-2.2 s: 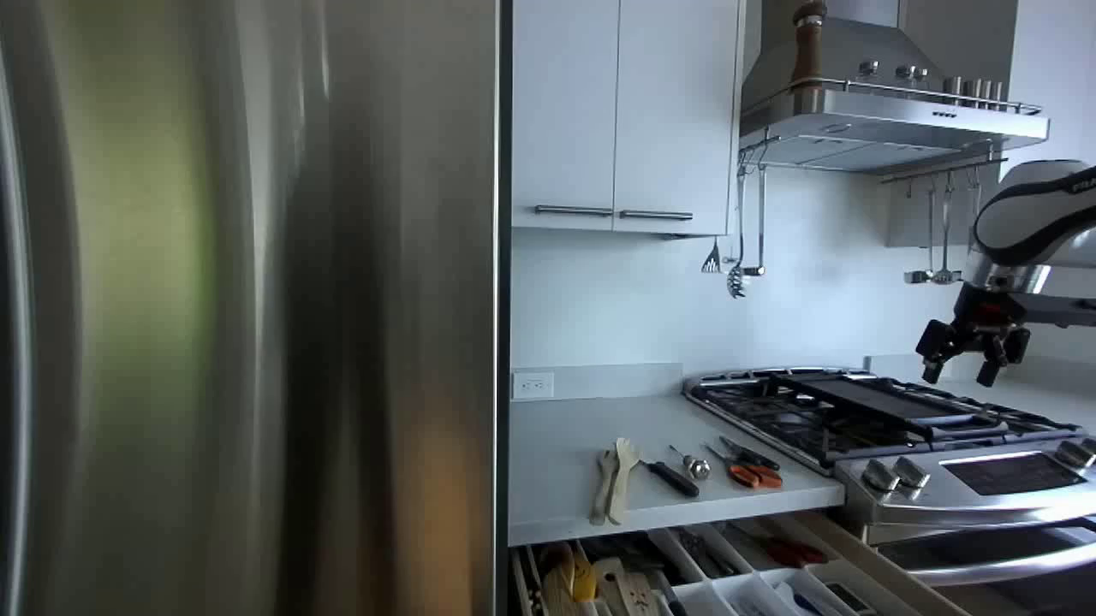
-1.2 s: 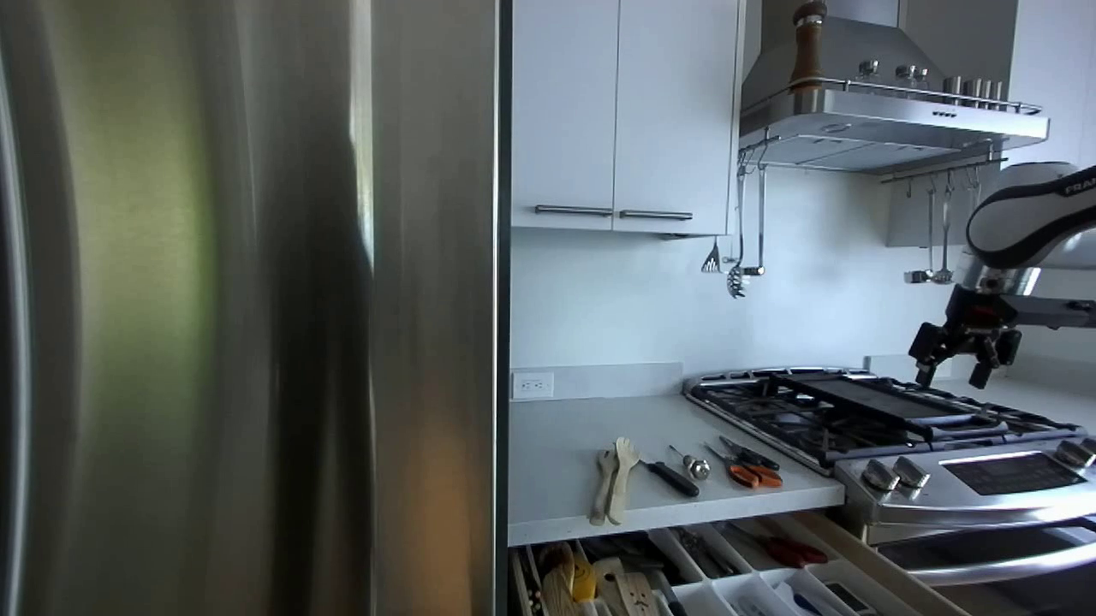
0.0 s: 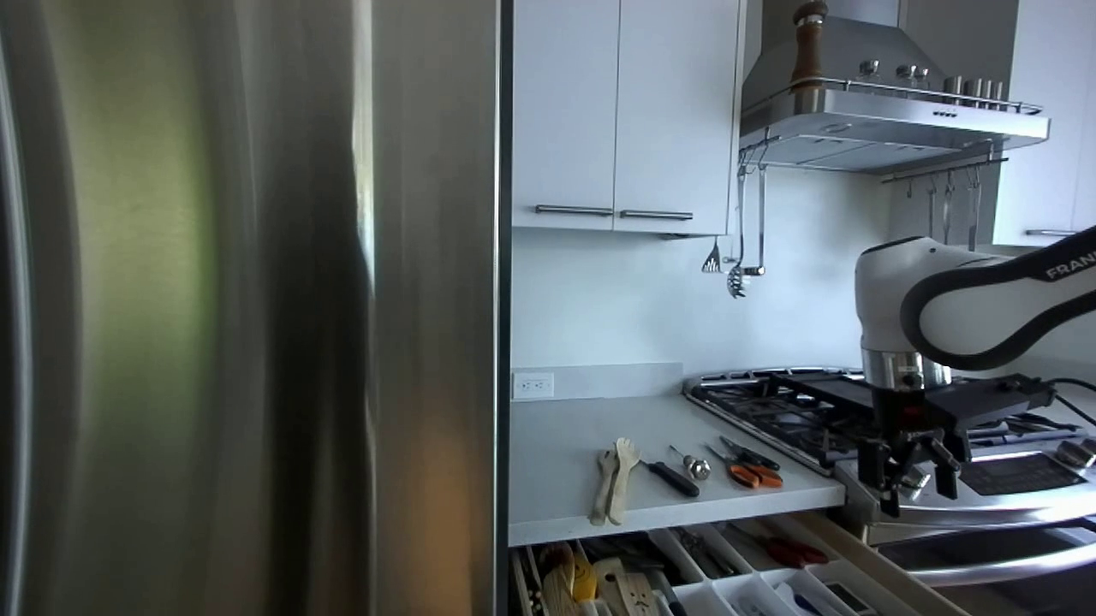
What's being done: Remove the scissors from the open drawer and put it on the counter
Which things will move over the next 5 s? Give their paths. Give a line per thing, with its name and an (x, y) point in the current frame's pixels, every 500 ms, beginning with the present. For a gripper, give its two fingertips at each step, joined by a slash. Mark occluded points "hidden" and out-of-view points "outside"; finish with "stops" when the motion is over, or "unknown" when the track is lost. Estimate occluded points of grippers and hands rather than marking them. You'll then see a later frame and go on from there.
gripper: (945, 495)/(894, 513) (944, 496)/(894, 516) (946, 553)/(897, 586) (948, 612)/outside outside outside outside outside outside outside outside

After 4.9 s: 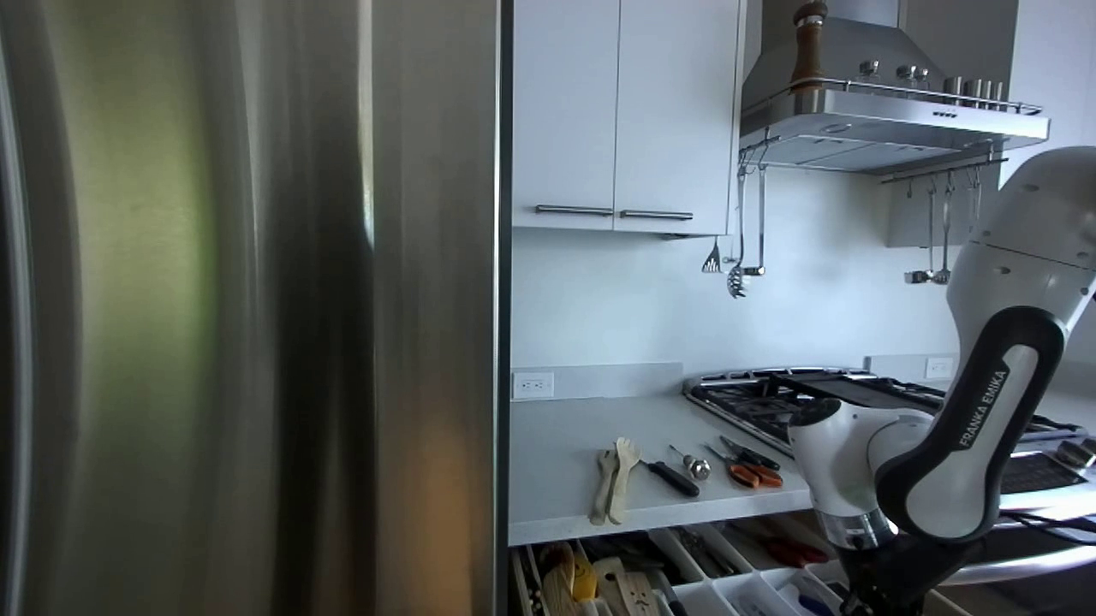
black and red handled scissors: hidden (839, 602) (825, 596) (804, 587) (784, 581) (774, 569) (779, 521) (792, 472) (787, 456) (781, 449) (763, 437)
gripper: outside outside (863, 613)/(859, 614) (835, 598)/(831, 599) (822, 595)/(820, 596) (802, 582)/(801, 584) (804, 538)/(802, 538) (820, 482)/(817, 480) (817, 475)/(813, 474) (811, 467)/(807, 465) (794, 452)/(790, 451)

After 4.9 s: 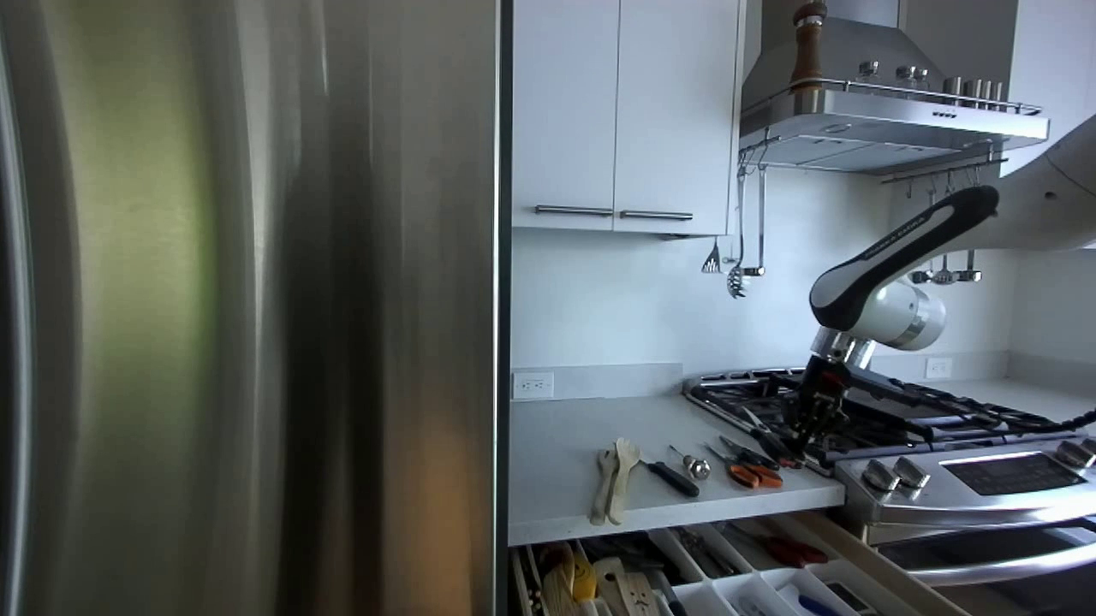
black and red handled scissors: (765, 438) (746, 436) (725, 443) (716, 452) (714, 457) (711, 461) stops
gripper: (796, 453)/(792, 452) (778, 443)/(774, 442) (746, 445)/(742, 445) (742, 453)/(738, 454) (743, 457)/(740, 458) (738, 460)/(734, 461) (733, 464)/(730, 465) (743, 456)/(720, 461) (792, 427)/(753, 437) (794, 399)/(763, 409) (834, 387)/(812, 398)

